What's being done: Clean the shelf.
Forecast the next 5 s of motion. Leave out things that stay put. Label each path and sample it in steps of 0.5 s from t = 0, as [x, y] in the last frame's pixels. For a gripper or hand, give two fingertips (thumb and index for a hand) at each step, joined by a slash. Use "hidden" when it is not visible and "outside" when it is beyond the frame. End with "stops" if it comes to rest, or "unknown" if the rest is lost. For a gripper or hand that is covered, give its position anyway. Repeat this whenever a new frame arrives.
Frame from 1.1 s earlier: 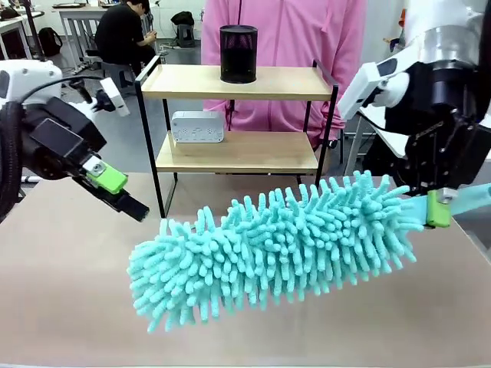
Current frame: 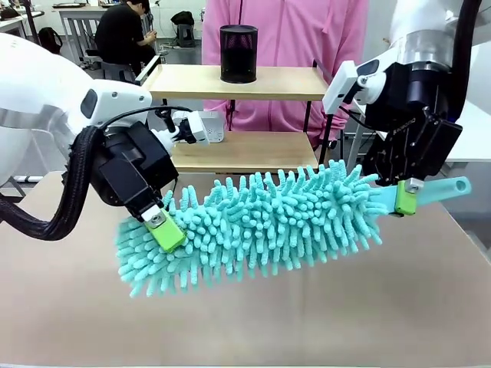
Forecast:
turquoise microfiber duster: [273, 225] [271, 226] [273, 228] [274, 228] [245, 211] [196, 181] [145, 155] [94, 132] [42, 109] [23, 110] [23, 111]
robot's left gripper: [179, 249]/[202, 267] [201, 263]/[204, 265] [200, 263]/[206, 266] [201, 264]/[205, 266] [184, 272]/[187, 274] [127, 230]/[134, 234] [83, 186]/[91, 191] outside outside [19, 121]/[22, 129] [17, 120]/[20, 128]
robot's right gripper: [397, 215]/[403, 214] [394, 217]/[400, 215] [394, 218]/[400, 216] [388, 217]/[408, 211] [388, 197]/[421, 185] [442, 154]/[469, 127] [475, 188]/[476, 155] [467, 175]/[474, 143] stops

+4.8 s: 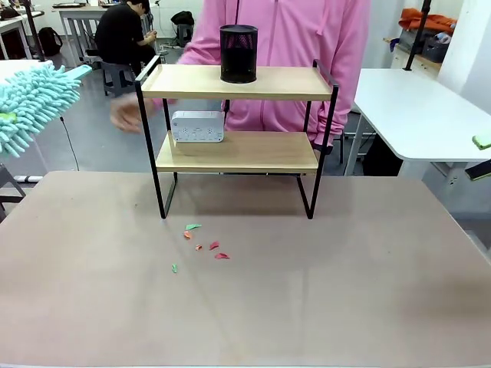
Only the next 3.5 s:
turquoise microfiber duster: [23, 111] [23, 110] [24, 109] [26, 106] [43, 91] [114, 58] [198, 33] [220, 34]
hand on the left: [113, 115]/[120, 127] [64, 65]/[76, 79] [66, 62]/[77, 76] [68, 60]/[80, 73] [82, 58]/[92, 71] [136, 71]/[143, 81] [200, 95]/[208, 102] [227, 100]/[234, 107]
hand on the right: outside outside outside outside outside [311, 159]/[315, 170] outside [217, 107]/[210, 117]
robot's left gripper: [18, 121]/[21, 128] [17, 120]/[20, 128] [13, 114]/[21, 134] [2, 103]/[19, 144] outside/[17, 144] outside/[19, 142] [81, 122]/[94, 164] [99, 131]/[108, 172]
robot's right gripper: [469, 176]/[476, 144] [469, 176]/[476, 144] [469, 176]/[476, 144] [469, 176]/[476, 144] [469, 176]/[476, 144] [469, 176]/[476, 144] [419, 190]/[417, 157] [401, 195]/[396, 161]

